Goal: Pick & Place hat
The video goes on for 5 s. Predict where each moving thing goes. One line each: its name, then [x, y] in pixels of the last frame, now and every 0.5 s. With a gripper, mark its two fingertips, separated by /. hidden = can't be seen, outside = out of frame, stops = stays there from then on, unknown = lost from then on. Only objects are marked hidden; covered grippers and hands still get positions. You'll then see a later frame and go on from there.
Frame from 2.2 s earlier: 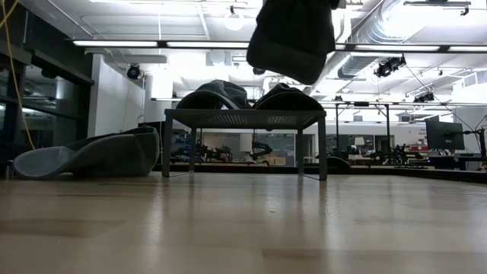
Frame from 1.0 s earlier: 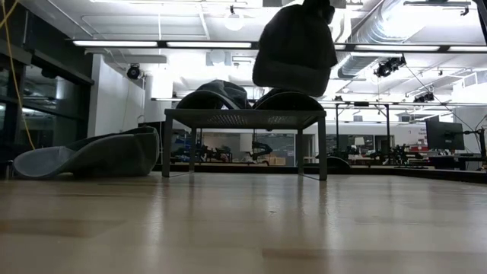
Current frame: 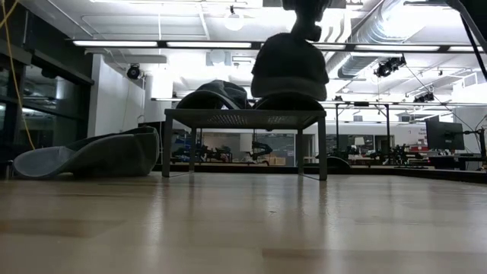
black baseball cap: [290, 68] [286, 78] [284, 87] [285, 89] [285, 90] [286, 90] [288, 91] [292, 90] [296, 90] stops
black baseball cap: [287, 100] [287, 103] [288, 106] [288, 107] [289, 107] [290, 107] [292, 107] [295, 108] [300, 110] stops
robot's right gripper: [291, 41]/[291, 42] [282, 56]/[282, 56] [277, 73]/[277, 74] [274, 74]/[276, 76] [273, 69]/[276, 75] [285, 45]/[289, 51] [298, 2]/[304, 12] outside [321, 50]/[329, 53] [323, 68]/[330, 70] [342, 86]/[347, 87]

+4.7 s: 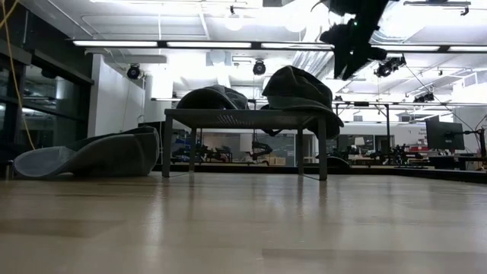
robot's left gripper: outside outside outside outside outside outside outside outside outside [155, 22]/[175, 14] [155, 21]/[175, 14]
robot's right gripper: [336, 79]/[343, 81] [348, 88]/[349, 88] [348, 122]/[348, 122] [339, 129]/[339, 129] [335, 127]/[335, 127] [343, 115]/[343, 115] [340, 75]/[340, 75] [333, 61]/[333, 61] [341, 44]/[341, 44] [348, 83]/[348, 83] [337, 121]/[337, 121]

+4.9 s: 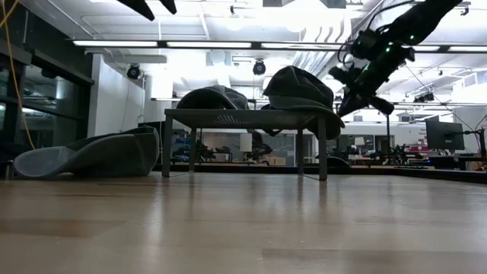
black baseball cap: [298, 90] [298, 90] [296, 89] [294, 89] [294, 89] [294, 89] [294, 89] [293, 89] [292, 88] [288, 87] [282, 89]
robot's left gripper: [155, 21]/[175, 14] [155, 21]/[175, 14] [155, 21]/[176, 14] [206, 3]/outside [249, 48]/[265, 36] [261, 57]/[271, 41] [266, 76]/[278, 63] [272, 69]/[277, 63] [272, 55]/[272, 55] [264, 68]/[264, 68] [258, 76]/[258, 76]
robot's right gripper: [337, 117]/[337, 117] [330, 123]/[330, 123] [317, 113]/[317, 113] [317, 112]/[317, 112] [316, 111]/[316, 111] [316, 111]/[316, 111] [316, 111]/[316, 111] [316, 111]/[316, 111] [315, 109]/[315, 109] [312, 104]/[312, 104] [313, 100]/[313, 100]

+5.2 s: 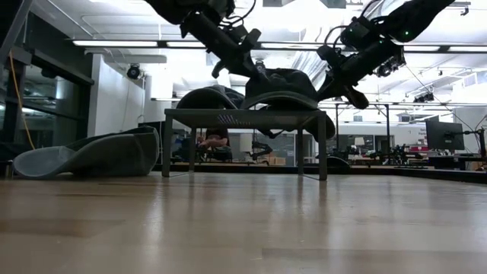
robot's left gripper: [258, 76]/[259, 76] [253, 74]/[260, 69] [252, 67]/[259, 62] [250, 68]/[257, 63] [248, 71]/[255, 67] [248, 72]/[255, 67] [249, 70]/[256, 65] [249, 69]/[256, 64] [249, 69]/[256, 64] [250, 68]/[257, 63] [268, 49]/[272, 40]
robot's right gripper: [313, 100]/[313, 100] [313, 100]/[313, 100] [315, 93]/[315, 93] [309, 100]/[313, 101] [310, 108]/[313, 112] [300, 110]/[302, 116] [300, 106]/[300, 111] [299, 107]/[298, 112] [298, 112]/[297, 116] [300, 119]/[300, 119] [293, 115]/[293, 115]

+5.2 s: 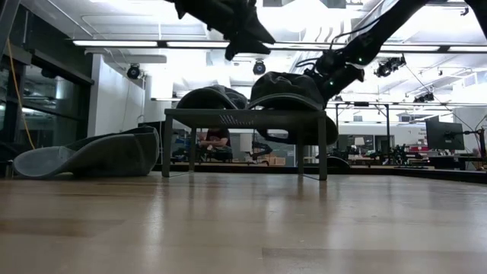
black baseball cap: [285, 93] [282, 96] [279, 97] stops
black baseball cap: [302, 119] [301, 116] [301, 111] [305, 94] [316, 71] [318, 40] [309, 29] [298, 25] [283, 41] [282, 53] [281, 64]
robot's left gripper: [270, 51]/[274, 41] [280, 83]/[286, 75] [269, 97]/[276, 92] [269, 97]/[275, 93] [269, 97]/[276, 92] [276, 84]/[282, 78] [266, 27]/[272, 22] outside outside outside outside
robot's right gripper: [294, 114]/[294, 114] [292, 112]/[292, 112] [295, 100]/[295, 100] [308, 71]/[308, 71] [322, 37]/[322, 37] [326, 8]/[326, 8] outside outside outside [284, 12]/[284, 12] [286, 23]/[286, 23]

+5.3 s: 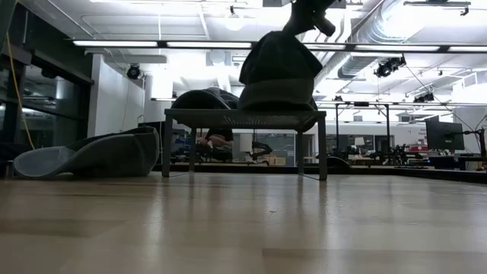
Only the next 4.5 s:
black baseball cap: [281, 71] [284, 77] [285, 83] [285, 87] stops
gray baseball cap: [209, 100] [209, 100] [207, 101] [206, 101] [206, 101] [206, 101] [205, 102] [205, 102] [209, 97] [214, 91]
robot's left gripper: outside outside outside [262, 26]/[265, 19] [267, 53]/[272, 49] [217, 64]/[222, 63] [207, 86]/[214, 80] [205, 97]/[213, 91] [212, 91]/[212, 91] [218, 75]/[218, 75]
robot's right gripper: [282, 38]/[282, 38] [288, 47]/[288, 47] [287, 57]/[288, 58] [284, 55]/[288, 56] [280, 45]/[283, 48] [291, 23]/[295, 26] [297, 24]/[301, 27] stops

